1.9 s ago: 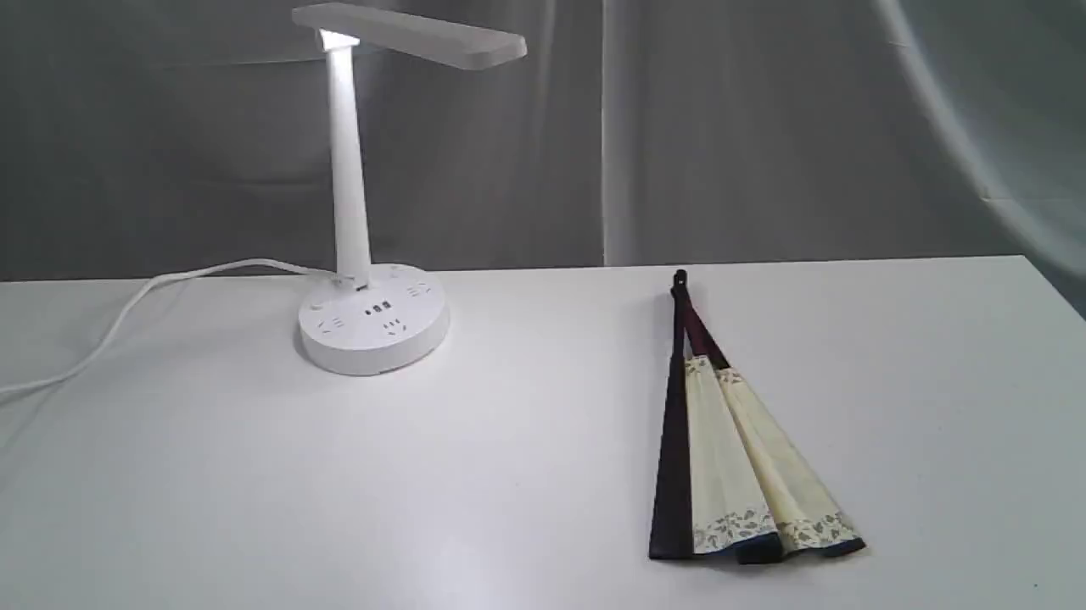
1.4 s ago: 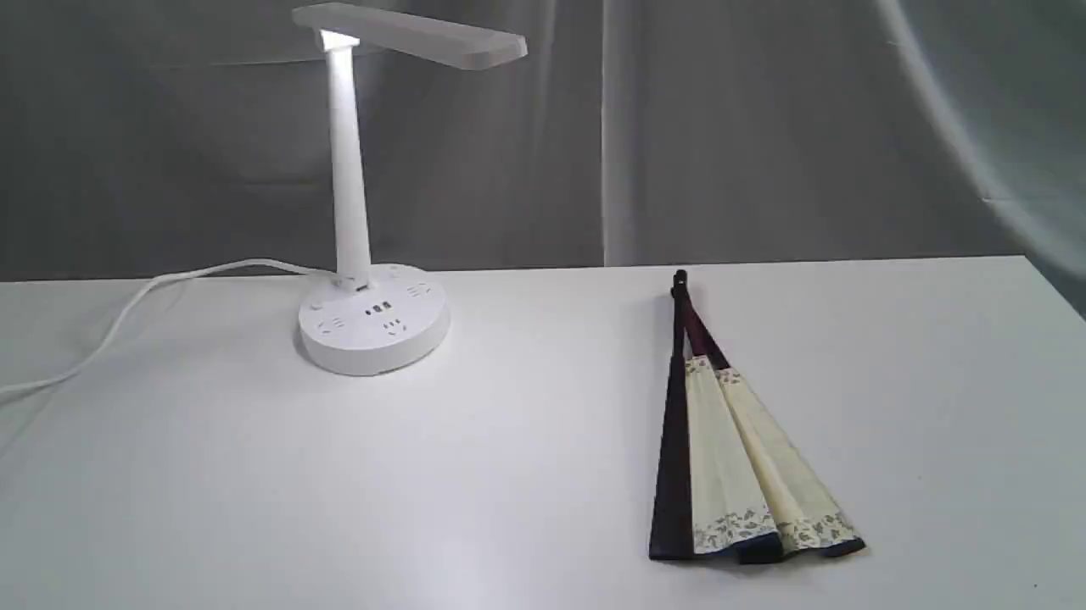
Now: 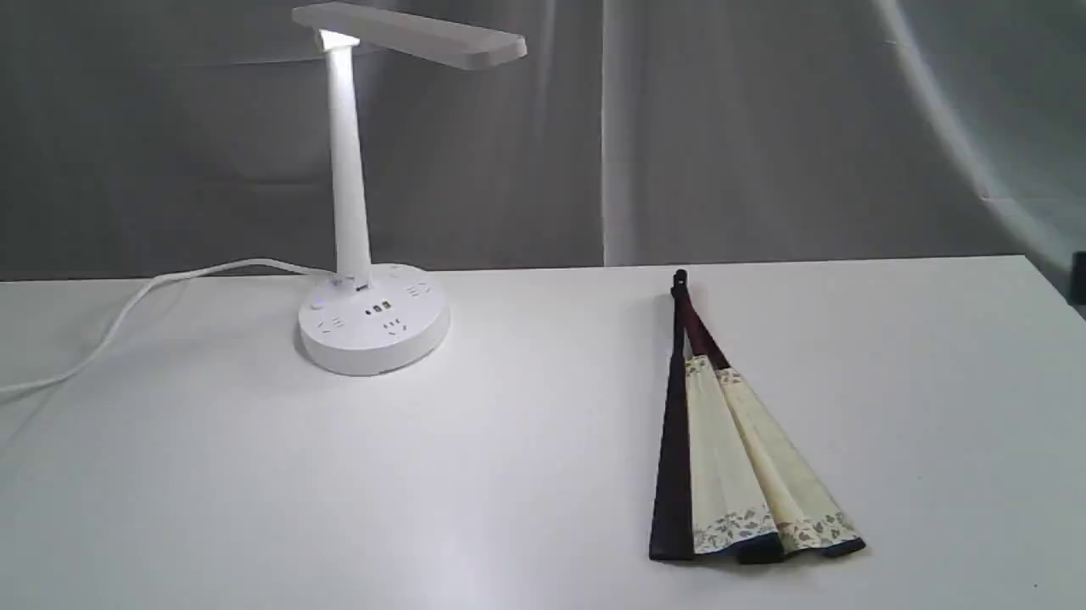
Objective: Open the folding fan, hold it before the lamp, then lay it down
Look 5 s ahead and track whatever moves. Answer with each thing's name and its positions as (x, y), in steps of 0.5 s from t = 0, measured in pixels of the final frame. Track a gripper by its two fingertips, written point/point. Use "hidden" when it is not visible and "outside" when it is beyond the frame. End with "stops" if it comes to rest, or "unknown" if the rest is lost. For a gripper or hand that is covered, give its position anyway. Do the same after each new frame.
cream paper folding fan: (731, 457) (731, 457) (731, 457) (731, 457) (731, 457) (731, 457) (731, 459) (721, 474) (716, 490) (719, 498) (719, 498)
robot's left gripper: outside outside (97, 530)/(99, 530) (175, 517)/(197, 521) (204, 474)/(229, 478) (241, 504)/(260, 510) stops
robot's right gripper: outside (989, 325)/(989, 325) (873, 335)/(898, 334) (746, 348)/(803, 345) (702, 348)/(755, 353) (675, 322)/(719, 322) (662, 345)/(711, 350) (663, 350)/(708, 379) (691, 368)/(731, 408) (708, 334)/(770, 371) (721, 377)/(760, 356)

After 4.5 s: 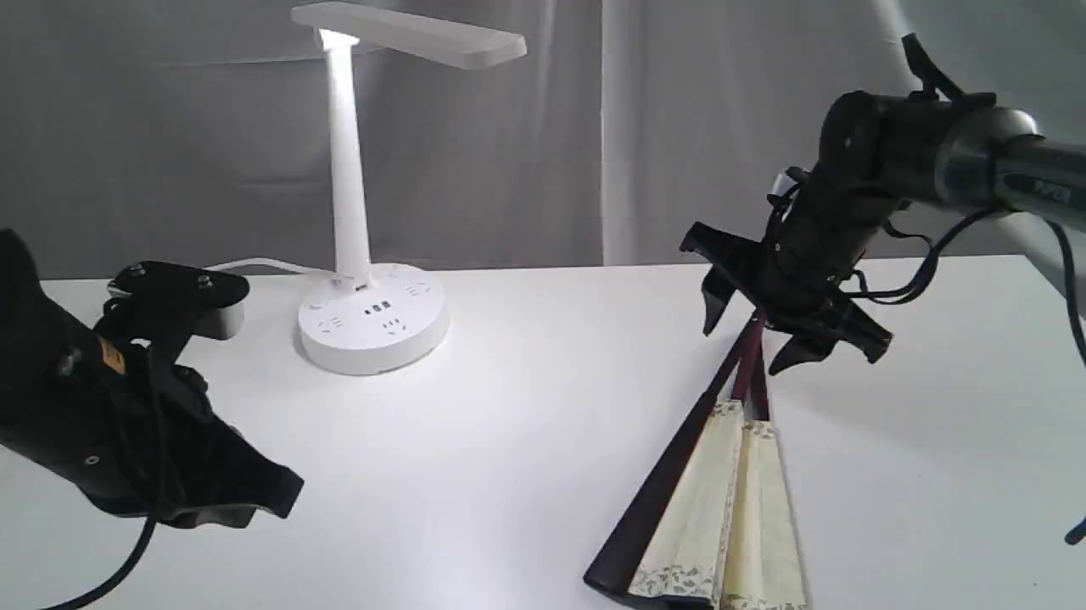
cream paper folding fan: (719, 498) (719, 498) (719, 498) (721, 495) (723, 482) (707, 472) (683, 466) stops
robot's right gripper: (708, 334)/(770, 371) (721, 377)/(760, 356) (735, 451)/(721, 415) (741, 450)/(721, 414) (768, 455)/(736, 406) (724, 450)/(736, 405) (676, 458)/(715, 434) (722, 436)/(758, 402) (748, 434)/(746, 381) (764, 437)/(756, 383) (691, 420)/(676, 364)

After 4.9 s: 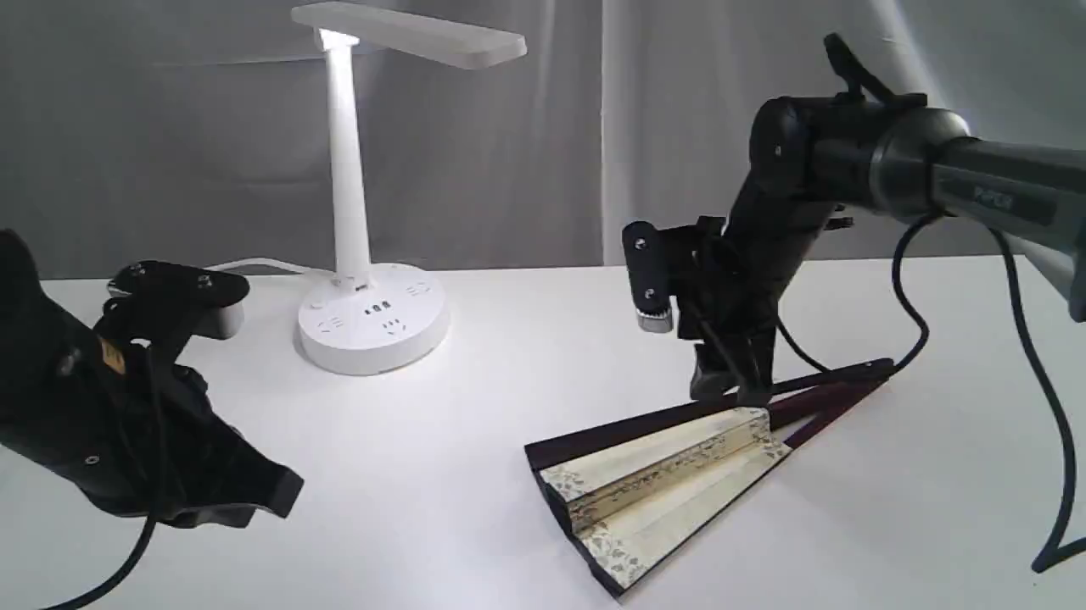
cream paper folding fan: (685, 463) (683, 453) (696, 459) (708, 491) (683, 491) (670, 488) (670, 488) (670, 488) (670, 488) (669, 488) (657, 462)
robot's right gripper: (704, 401)/(692, 344) (701, 489)/(680, 436) (690, 477)/(687, 445) (672, 480)/(709, 471) (634, 429)/(681, 428) (712, 410)/(758, 416) (728, 407)/(761, 422) (740, 493)/(771, 510) (740, 496)/(766, 511) (721, 497)/(745, 512) (714, 498)/(723, 505)

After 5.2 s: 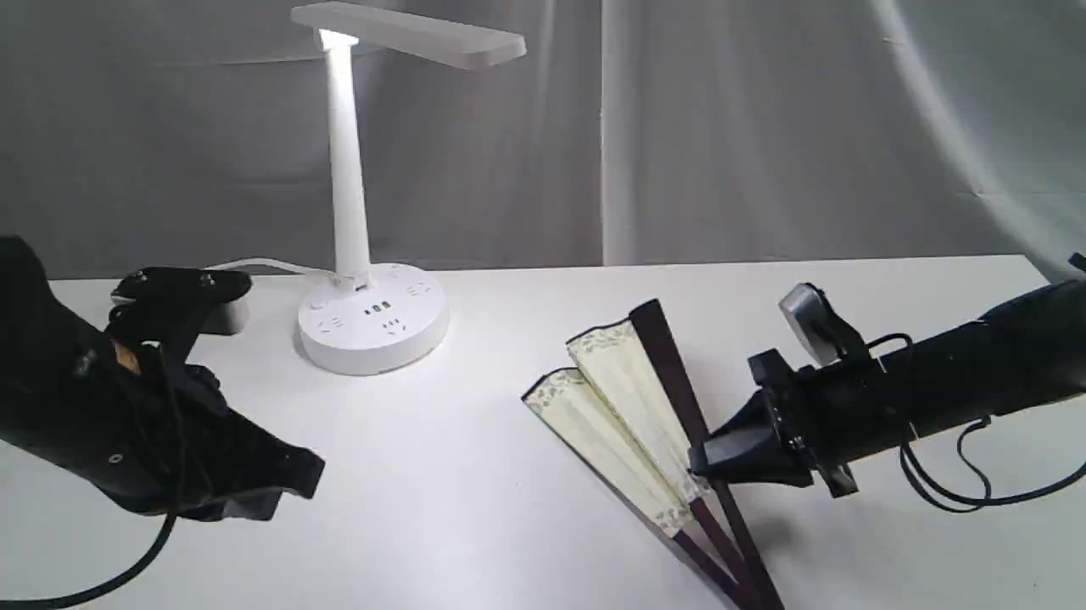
cream paper folding fan: (650, 444) (652, 358) (655, 339) (657, 340) (657, 336) stops
robot's left gripper: (264, 500)/(283, 503) (306, 430)/(345, 431) (341, 403)/(412, 394) (330, 333)/(362, 343) (299, 418)/(300, 419) (342, 386)/(342, 386) (396, 390)/(407, 389) (442, 432)/(470, 400) (524, 404)/(533, 359) (534, 420)/(550, 382) (531, 447)/(556, 418)
robot's right gripper: (691, 466)/(695, 470) (682, 363)/(685, 368) (687, 315)/(690, 321) (687, 346)/(690, 354) (686, 336)/(689, 343) stops

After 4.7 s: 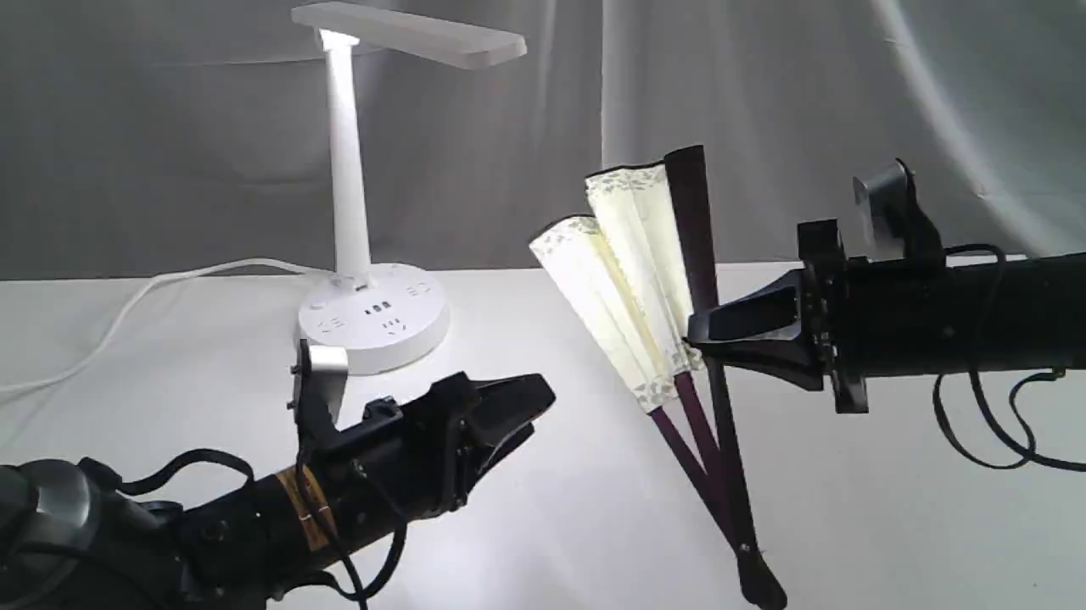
cream paper folding fan: (655, 330) (655, 332) (650, 328) (641, 311) (640, 306) (640, 310) (641, 293) (654, 286) (658, 285) (649, 279) (643, 276)
robot's left gripper: (533, 424)/(552, 390) (529, 451)/(555, 423) (529, 452)/(556, 425) (555, 443)/(582, 416) (589, 364)/(615, 342) (589, 400)/(597, 358) (617, 383)/(620, 336) (582, 346)/(582, 299) (630, 310)/(631, 263) (606, 317)/(610, 273) (596, 300)/(595, 255)
robot's right gripper: (685, 338)/(688, 344) (684, 339)/(687, 345) (684, 333)/(687, 340) (669, 316)/(671, 323) (669, 313)/(671, 319) (670, 314)/(672, 320) (669, 307)/(671, 314) (684, 292)/(686, 298) (667, 303)/(670, 309) (667, 290)/(669, 296) (664, 287)/(666, 293)

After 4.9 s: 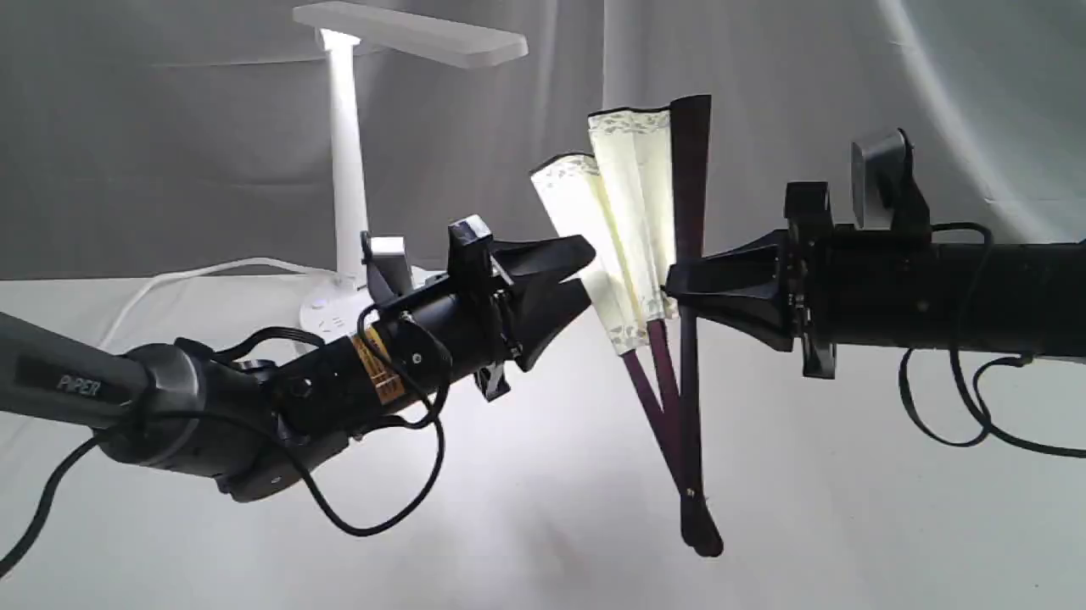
cream paper folding fan: (643, 274) (641, 283) (635, 292) (630, 302) (610, 306) (580, 310) (546, 315) (501, 313) (509, 271) (575, 299) (641, 327)
robot's left gripper: (595, 295)/(595, 249) (598, 288)/(596, 268) (603, 286)/(603, 283) (584, 314)/(583, 311) (553, 321)/(553, 319) (497, 362)/(497, 360) (463, 399)/(463, 397) (405, 438)/(405, 436) (370, 422)/(370, 421) (323, 388)/(323, 388) (372, 431)/(365, 385)
robot's right gripper: (664, 287)/(666, 293) (664, 294)/(666, 300) (664, 302)/(666, 308) (664, 308)/(666, 314) (663, 312)/(665, 319) (664, 298)/(666, 305) (675, 274)/(678, 282) (699, 269)/(702, 277) (776, 241)/(778, 251) (841, 244)/(842, 252) (832, 239)/(832, 248)

